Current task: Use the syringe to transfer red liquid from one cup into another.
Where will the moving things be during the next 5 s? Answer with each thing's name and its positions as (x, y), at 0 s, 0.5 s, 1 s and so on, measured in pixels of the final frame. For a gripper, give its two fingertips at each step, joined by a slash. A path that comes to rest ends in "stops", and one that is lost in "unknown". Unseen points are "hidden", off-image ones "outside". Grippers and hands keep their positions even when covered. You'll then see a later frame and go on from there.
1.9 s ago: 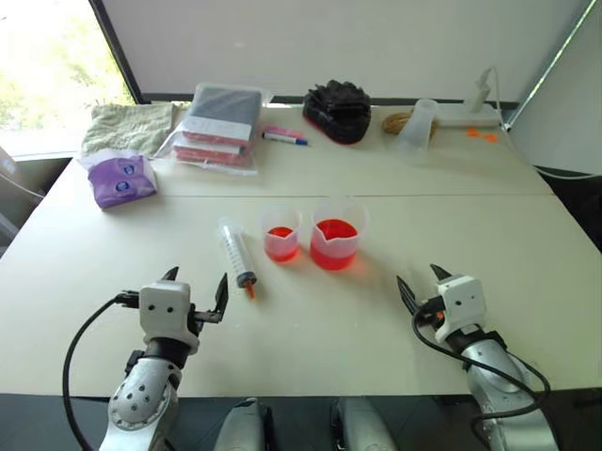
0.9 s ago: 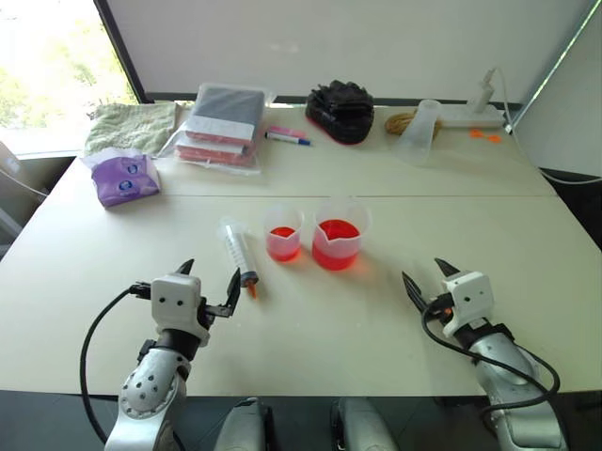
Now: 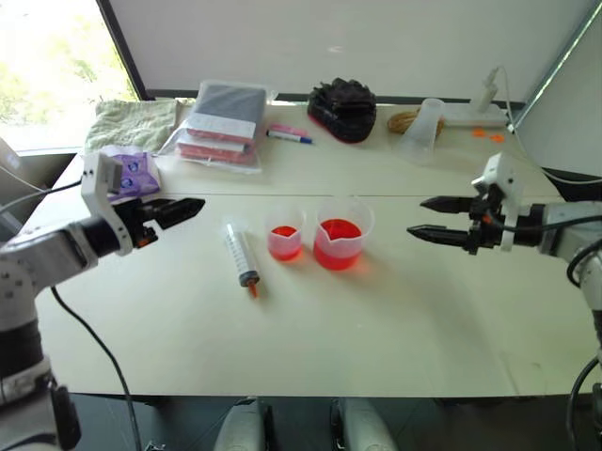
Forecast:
clear syringe with orange tip: (240, 256) (241, 257) (242, 259) (248, 263) (250, 262) (252, 262) (248, 256) (220, 232) (201, 174) (306, 68) (346, 109)
small plastic cup with red liquid: (283, 234) (283, 234) (283, 234) (283, 234) (287, 232) (291, 234) stops
left gripper: (179, 201)/(205, 201) (198, 212)/(231, 213) (218, 224)/(258, 225) (211, 232)/(250, 231) (223, 240)/(262, 237) (230, 246)/(269, 242) (230, 244)/(263, 241) (205, 221)/(230, 218) (191, 164)/(213, 161) (303, 59)/(321, 58) (343, 99)/(361, 109)
right gripper: (406, 229)/(420, 204) (399, 205)/(410, 178) (392, 180)/(401, 151) (392, 186)/(401, 157) (392, 189)/(400, 159) (393, 188)/(401, 158) (392, 188)/(401, 158) (389, 187)/(397, 157) (387, 186)/(398, 156) (391, 187)/(407, 157) (396, 186)/(416, 157)

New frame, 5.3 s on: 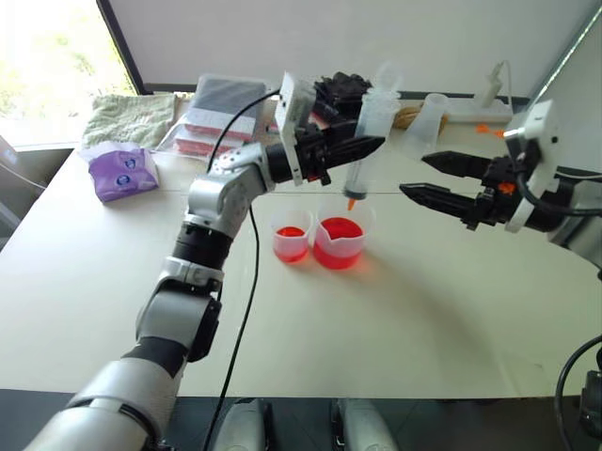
clear syringe with orange tip: (371, 134) (361, 170) (352, 191) (349, 195) (349, 195) (349, 195) (344, 192) (339, 188) (339, 183) (340, 177) (342, 175)
left gripper: (367, 122)/(385, 139) (354, 154)/(374, 174) (345, 175)/(365, 194) (342, 181)/(362, 201) (342, 182)/(362, 201) (342, 182)/(362, 200) (337, 179)/(356, 197) (332, 177)/(350, 194) stops
right gripper: (399, 186)/(420, 158) (398, 181)/(420, 153) (396, 177)/(418, 148) (377, 171)/(400, 147) (353, 167)/(379, 150) (355, 160)/(371, 151) (350, 153)/(360, 148) (343, 149)/(353, 144) (343, 141)/(353, 137) (346, 131)/(355, 126) (348, 127)/(363, 119)

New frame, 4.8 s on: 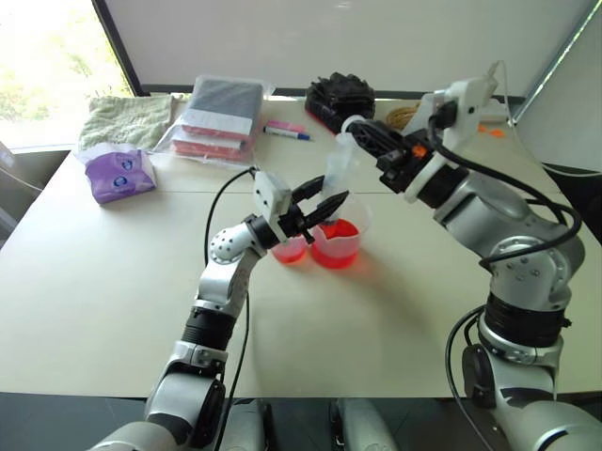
clear syringe with orange tip: (340, 175) (345, 176) (356, 184) (367, 192) (367, 192) (363, 150) (317, 73) (282, 127) (288, 151) (289, 157) (289, 158)
left gripper: (329, 175)/(349, 192) (335, 178)/(355, 195) (344, 184)/(364, 203) (353, 191)/(373, 210) (353, 191)/(373, 210) (349, 150)/(372, 169) (305, 86)/(336, 96) (272, 133)/(298, 143) (278, 155)/(302, 168) (279, 161)/(302, 174) (279, 161)/(303, 175)
right gripper: (348, 126)/(357, 121) (349, 128)/(372, 116) (363, 138)/(388, 122) (378, 148)/(401, 128) (395, 150)/(413, 130) (409, 132)/(424, 118) (398, 136)/(412, 123) (377, 147)/(390, 133) (343, 132)/(358, 118) (302, 126)/(322, 112) (287, 111)/(308, 100)

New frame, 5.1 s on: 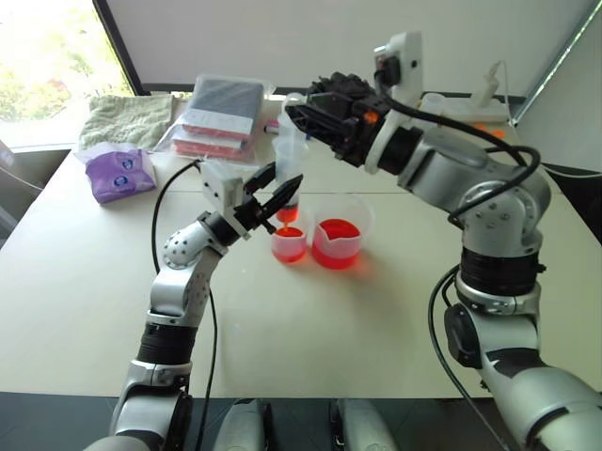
clear syringe with orange tip: (289, 158) (287, 159) (287, 161) (290, 165) (291, 173) (291, 179) (290, 183) (288, 190) (282, 178) (273, 159) (264, 140)
left gripper: (279, 162)/(303, 175) (277, 161)/(300, 174) (277, 163)/(300, 176) (280, 165)/(304, 179) (283, 171)/(306, 185) (283, 174)/(305, 188) (282, 175)/(304, 189) (279, 179)/(303, 193) (272, 168)/(296, 180) (264, 151)/(288, 160) (255, 134)/(279, 140)
right gripper: (285, 108)/(307, 97) (284, 103)/(296, 97) (282, 107)/(291, 103) (280, 116)/(288, 111) (279, 131)/(287, 126) (279, 143)/(287, 137) (279, 149)/(287, 143) (277, 156)/(285, 148) (284, 157)/(297, 143) (299, 157)/(318, 135) (314, 158)/(339, 127)

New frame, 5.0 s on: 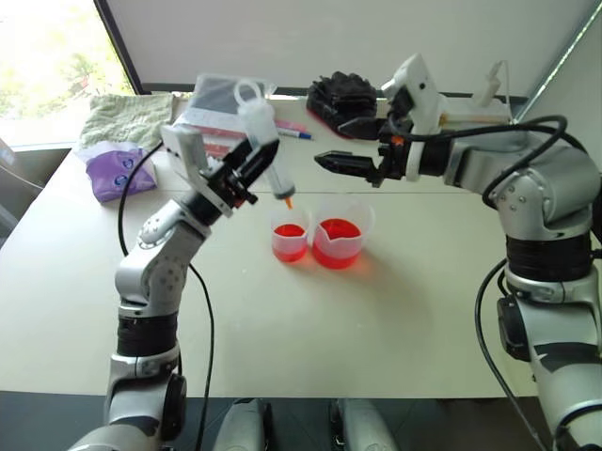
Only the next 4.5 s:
clear syringe with orange tip: (264, 140) (231, 141) (216, 186) (229, 176) (243, 176) (241, 185) (234, 235) (224, 266) (225, 269) (229, 268)
small plastic cup with red liquid: (289, 236) (285, 236) (275, 237) (282, 236) (291, 239) stops
left gripper: (255, 134)/(279, 140) (219, 130)/(239, 127) (203, 166)/(221, 166) (215, 160)/(232, 159) (231, 157)/(249, 157) (228, 162)/(246, 164) (223, 211)/(241, 216) (216, 242)/(233, 247) (216, 239)/(233, 244) (209, 211)/(225, 216)
right gripper: (314, 158)/(339, 127) (316, 162)/(341, 132) (311, 168)/(335, 140) (313, 167)/(337, 138) (314, 167)/(338, 138) (315, 168)/(340, 140) (313, 171)/(337, 143) (313, 173)/(338, 145) (320, 177)/(344, 148) (337, 189)/(357, 158)

